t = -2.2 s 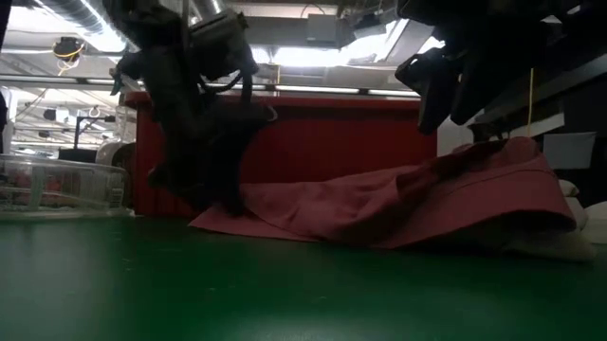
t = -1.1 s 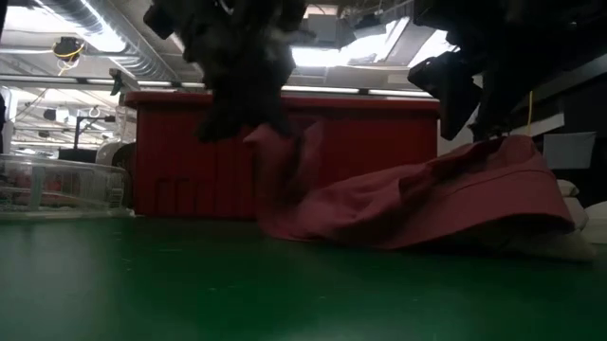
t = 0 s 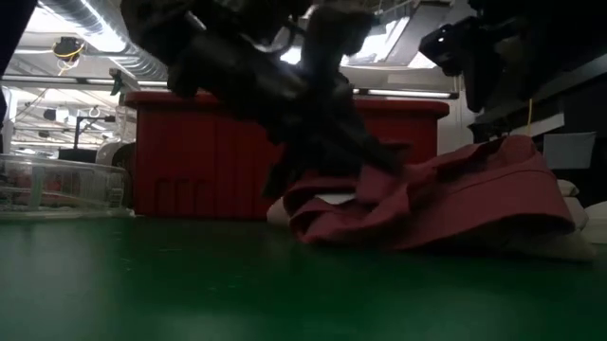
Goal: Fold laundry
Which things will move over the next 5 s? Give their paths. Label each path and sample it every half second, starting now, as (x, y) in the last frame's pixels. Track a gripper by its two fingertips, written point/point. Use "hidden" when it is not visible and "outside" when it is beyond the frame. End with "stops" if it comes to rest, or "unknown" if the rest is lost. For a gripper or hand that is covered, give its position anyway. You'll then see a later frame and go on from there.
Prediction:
maroon garment: (434, 199) (434, 197) (433, 196) (432, 195) (440, 205) (442, 202) (443, 203) (444, 203) (416, 194) (369, 178) (340, 177)
left gripper: (400, 172)/(394, 171) (439, 114)/(423, 146) (389, 142)/(385, 149) (341, 184)/(348, 172) (327, 230)/(341, 210) (338, 191)/(345, 181) (347, 181)/(354, 171) (357, 171)/(363, 160) (332, 166)/(339, 156) (285, 164)/(291, 156) (254, 138)/(261, 131)
right gripper: (473, 112)/(520, 102) (426, 86)/(469, 77) (398, 112)/(432, 110) (387, 148)/(414, 153) (424, 189)/(462, 191) (437, 149)/(479, 149) (476, 156)/(509, 156) (514, 163)/(538, 164) (476, 150)/(494, 152) (387, 124)/(402, 128) (332, 124)/(345, 128)

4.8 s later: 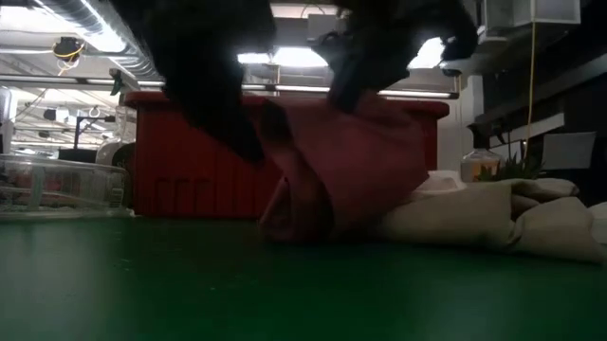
maroon garment: (341, 169) (338, 185) (340, 190) (345, 194) (346, 193) (344, 193) (344, 193) (344, 193) (344, 193) (342, 199) (339, 200)
left gripper: (256, 163)/(263, 156) (261, 123)/(267, 115) (291, 175)/(299, 166) (286, 203)/(293, 196) (296, 181)/(306, 170) (313, 148)/(327, 131) (334, 124)/(349, 100) (334, 187)/(340, 177) (337, 182)/(342, 172) stops
right gripper: (334, 109)/(346, 114) (330, 140)/(344, 144) (327, 148)/(340, 151) (321, 147)/(332, 152) (329, 130)/(340, 136) (348, 114)/(359, 116) (357, 112)/(369, 112) (385, 103)/(410, 91) (423, 128)/(463, 120) (411, 184)/(443, 194) (407, 188)/(428, 199)

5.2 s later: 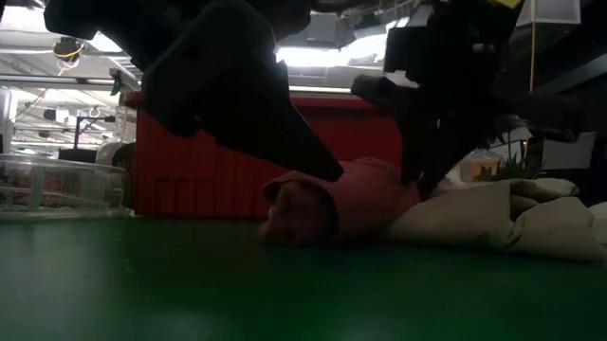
maroon garment: (339, 200) (321, 195) (348, 178) (372, 169) (396, 160) (401, 161) (406, 169) (414, 177) (415, 174) (412, 174) (410, 180)
left gripper: (337, 180)/(342, 172) (338, 176)/(343, 168) (355, 138)/(361, 129) (359, 133)/(375, 123) (362, 127)/(389, 117) (368, 130)/(394, 118) (374, 153)/(393, 141) (374, 190)/(390, 178) (368, 152)/(386, 141) (379, 142)/(395, 132) (400, 181)/(412, 174)
right gripper: (408, 187)/(423, 197) (381, 148)/(394, 156) (382, 119)/(392, 122) (407, 124)/(416, 126) (432, 129)/(440, 131) (435, 128)/(452, 130) (428, 144)/(447, 146) (434, 170)/(456, 173) (436, 153)/(457, 154) (423, 149)/(440, 147) (406, 174)/(423, 170)

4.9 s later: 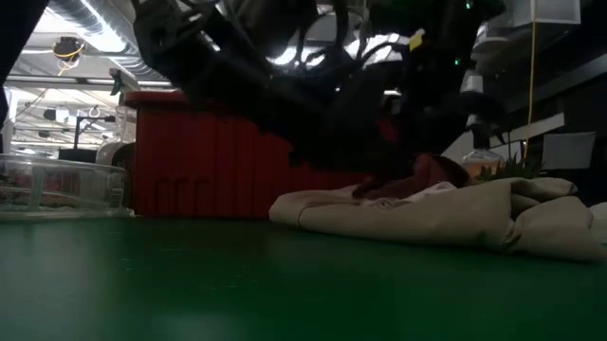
left gripper: (398, 174)/(410, 168) (398, 160)/(410, 153) (396, 139)/(407, 131) (350, 96)/(367, 86) (294, 42)/(318, 29) (267, 57)/(283, 50) (260, 98)/(275, 94) (256, 118)/(277, 114) (248, 126)/(267, 121) (239, 133)/(258, 129) (245, 123)/(251, 120)
right gripper: (410, 167)/(427, 163) (398, 157)/(413, 156) (387, 139)/(401, 142) (376, 115)/(387, 119) (364, 85)/(373, 89) (348, 45)/(357, 50) (333, 25)/(340, 32) stops

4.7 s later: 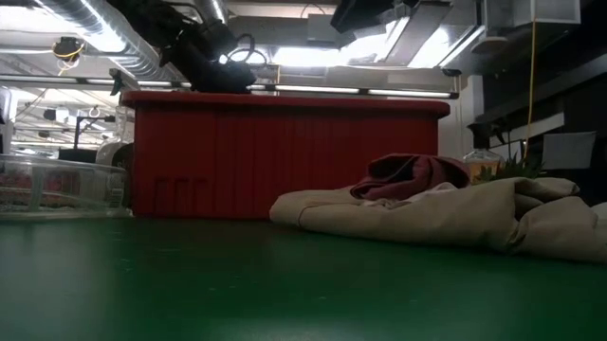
dark green garment: hidden hidden hidden (246, 71) (249, 69) (249, 64) (244, 60) (250, 57) (260, 55) (286, 53) (331, 53)
left gripper: (237, 135)/(245, 133) (249, 115)/(256, 112) (262, 94)/(267, 91) outside outside outside outside outside outside outside outside
right gripper: (333, 25)/(340, 32) (333, 25)/(341, 32) (334, 25)/(341, 32) (330, 37)/(339, 44) (310, 39)/(318, 45) (286, 34)/(293, 41) (277, 26)/(285, 33) (286, 13)/(295, 18) (294, 2)/(303, 7) outside outside

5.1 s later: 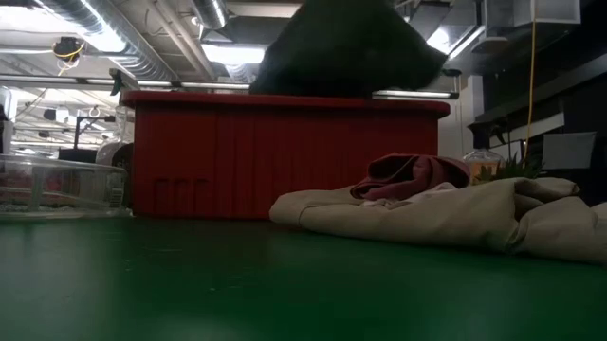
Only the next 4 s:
left gripper: outside outside outside outside outside (311, 31)/(319, 23) (311, 70)/(319, 58) (311, 94)/(322, 84) (311, 95)/(322, 87)

